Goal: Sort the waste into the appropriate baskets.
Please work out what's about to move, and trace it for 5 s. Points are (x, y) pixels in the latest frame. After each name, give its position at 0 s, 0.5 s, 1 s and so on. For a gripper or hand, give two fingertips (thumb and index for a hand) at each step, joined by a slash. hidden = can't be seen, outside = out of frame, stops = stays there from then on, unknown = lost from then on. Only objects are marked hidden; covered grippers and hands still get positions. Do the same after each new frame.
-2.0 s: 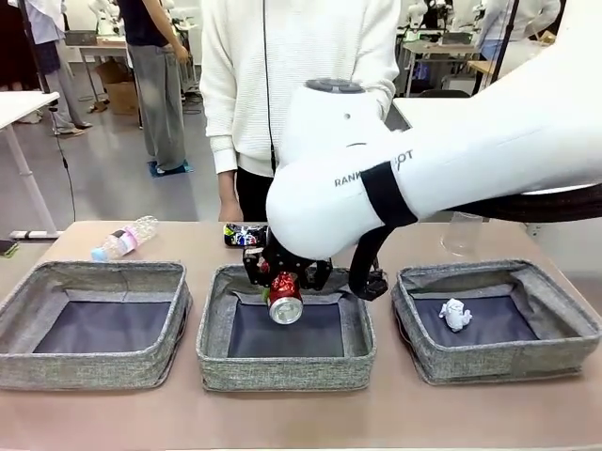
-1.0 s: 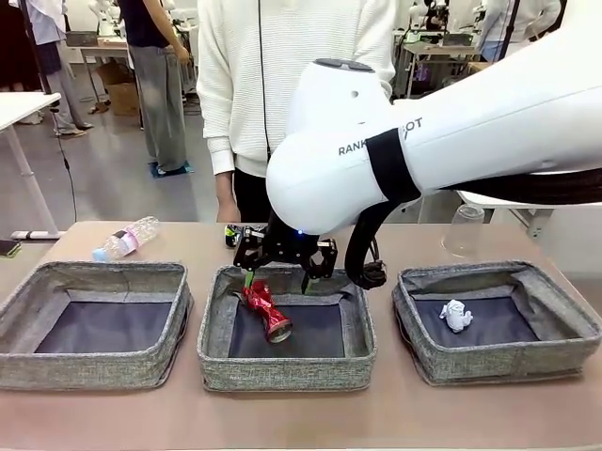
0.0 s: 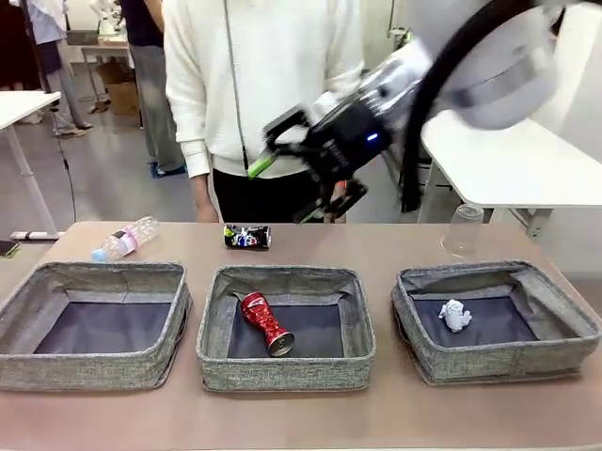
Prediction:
hand on the left: (215, 230)/(209, 239) (216, 231)/(210, 239) (219, 231)/(212, 239) (229, 230)/(221, 239) (240, 229)/(232, 238) (243, 221)/(235, 228) (188, 180)/(156, 196) (188, 181)/(157, 198) (189, 183)/(157, 200) stops
hand on the right: (326, 225)/(333, 234) (326, 225)/(333, 234) (327, 225)/(334, 234) (332, 225)/(339, 235) (343, 226)/(350, 236) stops
robot's left gripper: outside/(14, 246) outside/(14, 246) outside/(14, 246) outside/(14, 246) outside/(14, 246) outside/(14, 246) outside/(14, 246) outside/(14, 246) (79, 205)/(59, 229) (98, 216)/(71, 197) (105, 223)/(78, 210)
robot's right gripper: (301, 216)/(261, 167) (453, 204)/(451, 134) (535, 212)/(551, 144) (540, 197)/(561, 128) stops

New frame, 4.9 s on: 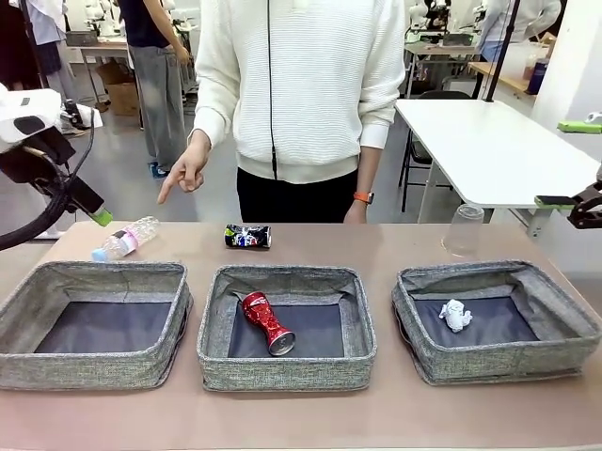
clear plastic bottle with blue cap: (127, 240) (127, 240) (127, 240) (127, 240) (127, 240) (127, 240) (127, 238) (110, 231) (88, 222) (105, 204) (152, 150)
hand on the left: (190, 184)/(159, 203) (191, 184)/(161, 202) (191, 184)/(161, 202) (192, 183)/(163, 202) (195, 184)/(166, 203) (195, 185)/(166, 204) (194, 185)/(165, 203) (210, 202)/(191, 216) (229, 223)/(223, 232) (222, 224)/(216, 233) (219, 225)/(212, 234)
hand on the right: (346, 228)/(353, 238) (347, 227)/(354, 237) (348, 227)/(354, 236) (348, 226)/(355, 236) (348, 226)/(354, 236) (346, 226)/(352, 236) (344, 226)/(351, 236) (336, 226)/(343, 235) (326, 225)/(334, 234) (322, 224)/(329, 233) (322, 224)/(329, 233)
robot's left gripper: (106, 222)/(78, 209) (111, 232)/(89, 216) (120, 229)/(100, 213) (134, 244)/(115, 232) (137, 247)/(125, 241) (136, 246)/(125, 240) (132, 243)/(127, 240) (127, 241)/(121, 239) (99, 225)/(88, 227) (103, 229)/(92, 231) (165, 162)/(149, 167)

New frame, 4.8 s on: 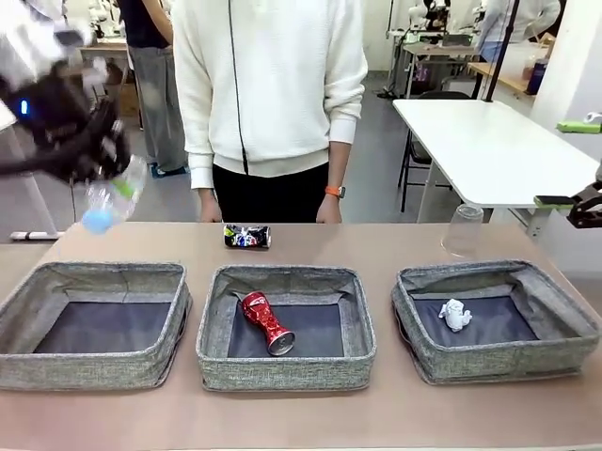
clear plastic bottle with blue cap: (115, 193) (208, 86) (232, 65) (234, 72) (236, 76) (236, 76) (236, 76) (206, 104) (132, 175) (58, 246) (56, 262)
hand on the left: (218, 225)/(212, 234) (219, 225)/(213, 234) (235, 226)/(228, 236) (242, 225)/(235, 234) (242, 225)/(235, 234) (238, 208)/(238, 216) (210, 194)/(200, 205) (177, 211)/(136, 230) stops
hand on the right: (319, 224)/(326, 233) (325, 225)/(332, 234) (339, 226)/(345, 236) (346, 227)/(353, 237) stops
robot's left gripper: (126, 201)/(113, 204) (226, 97)/(207, 103) (254, 71)/(236, 78) (256, 82)/(238, 88) (259, 84)/(241, 90) (259, 84)/(241, 90) (259, 84)/(241, 90) (259, 84)/(241, 90) (194, 146)/(179, 147) (69, 256)/(56, 259) (76, 267)/(63, 272)

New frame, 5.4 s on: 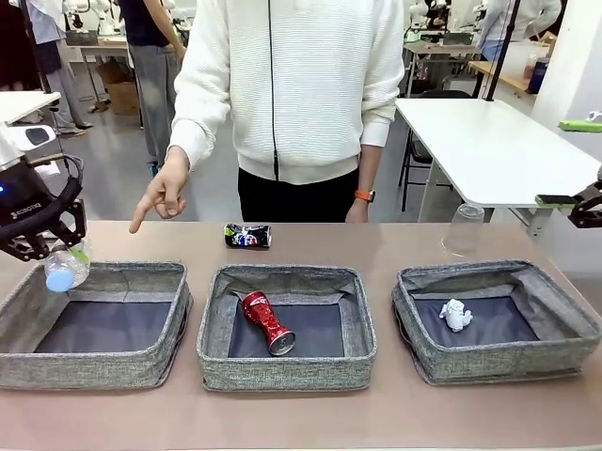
clear plastic bottle with blue cap: (69, 263) (102, 312) (144, 326) (146, 314) (140, 324) (130, 337) stops
hand on the left: (171, 211)/(132, 231) (171, 211)/(131, 230) (176, 207)/(141, 224) (195, 203)/(182, 213) (224, 224)/(218, 234) (216, 230)/(209, 239) (222, 229)/(215, 238) (238, 227)/(231, 236) stops
hand on the right: (348, 225)/(355, 235) (347, 226)/(353, 235) (342, 226)/(349, 236) (330, 226)/(337, 235) (319, 225)/(325, 234) (320, 225)/(327, 234) (326, 225)/(333, 234) (373, 197)/(384, 207) (416, 193)/(446, 210) stops
robot's left gripper: (94, 255)/(49, 274) (93, 257)/(50, 275) (97, 247)/(45, 270) (99, 159)/(67, 209) (1, 72)/(10, 149) (5, 127)/(5, 195) outside/(5, 178) stops
robot's right gripper: (538, 198)/(559, 129) (538, 198)/(559, 129) (538, 198)/(559, 129) (538, 198)/(559, 129) (538, 198)/(559, 129) (538, 198)/(559, 129) (538, 198)/(559, 129) (538, 198)/(559, 129) (538, 198)/(559, 129) (538, 198)/(559, 129) (472, 171)/(473, 129)

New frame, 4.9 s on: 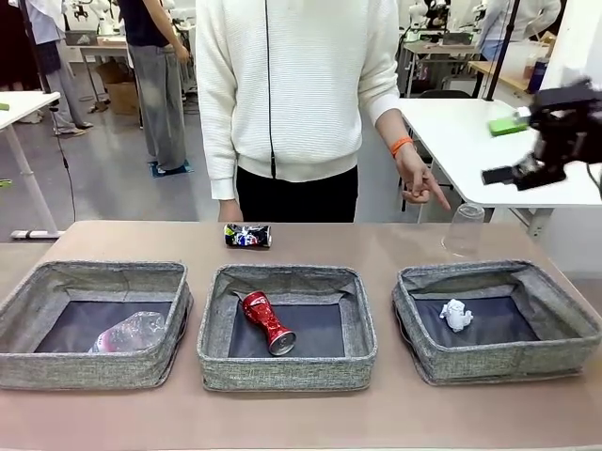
clear plastic cup: (464, 230) (464, 230) (464, 230) (464, 230) (464, 230) (464, 230) (463, 230) (457, 230) (452, 229) (452, 229) (460, 218)
hand on the right: (417, 194)/(449, 209) (415, 194)/(448, 209) (415, 194)/(448, 210) (415, 195)/(449, 210) (413, 195)/(447, 210) (413, 194)/(446, 210) (412, 193)/(444, 209) (409, 193)/(441, 209) (407, 194)/(438, 210) (407, 194)/(437, 210) (401, 197)/(429, 212)
robot's right gripper: (486, 180)/(493, 131) (484, 147)/(473, 125) (523, 163)/(528, 150) (550, 175)/(556, 165) (523, 204)/(521, 204) (513, 210)/(510, 219) (483, 219)/(484, 237) (465, 222)/(466, 239) (452, 216)/(449, 231) (446, 221)/(443, 231) (449, 222)/(447, 227)

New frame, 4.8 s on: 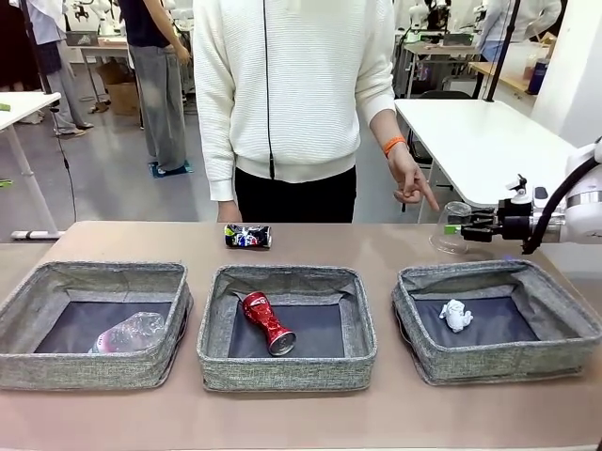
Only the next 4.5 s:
clear plastic cup: (452, 227) (471, 204) (489, 180) (499, 166) (482, 187) (461, 169) (365, 117) (315, 88) (296, 61) (280, 56)
hand on the left: (240, 227)/(232, 237) (248, 227)/(240, 236) (256, 227)/(248, 236) (259, 227)/(251, 236) (240, 229)/(233, 239) (227, 234)/(219, 243) (228, 235)/(220, 244) (243, 233)/(235, 241) (256, 231)/(249, 240) (258, 232)/(250, 241)
hand on the right: (407, 194)/(437, 210) (393, 203)/(416, 216) (378, 213)/(394, 221) (363, 221)/(374, 226) (350, 224)/(358, 233) (341, 226)/(349, 235) (341, 226)/(349, 234) (347, 226)/(354, 235) (356, 226)/(363, 236) (358, 226)/(365, 236)
robot's right gripper: (444, 224)/(444, 227) (455, 222)/(454, 224) (469, 202)/(468, 203) (488, 164)/(487, 163) (474, 187)/(474, 187) (460, 179)/(459, 179) (351, 129)/(350, 130) (301, 84)/(298, 85) (271, 65)/(268, 65) (263, 66)/(259, 65)

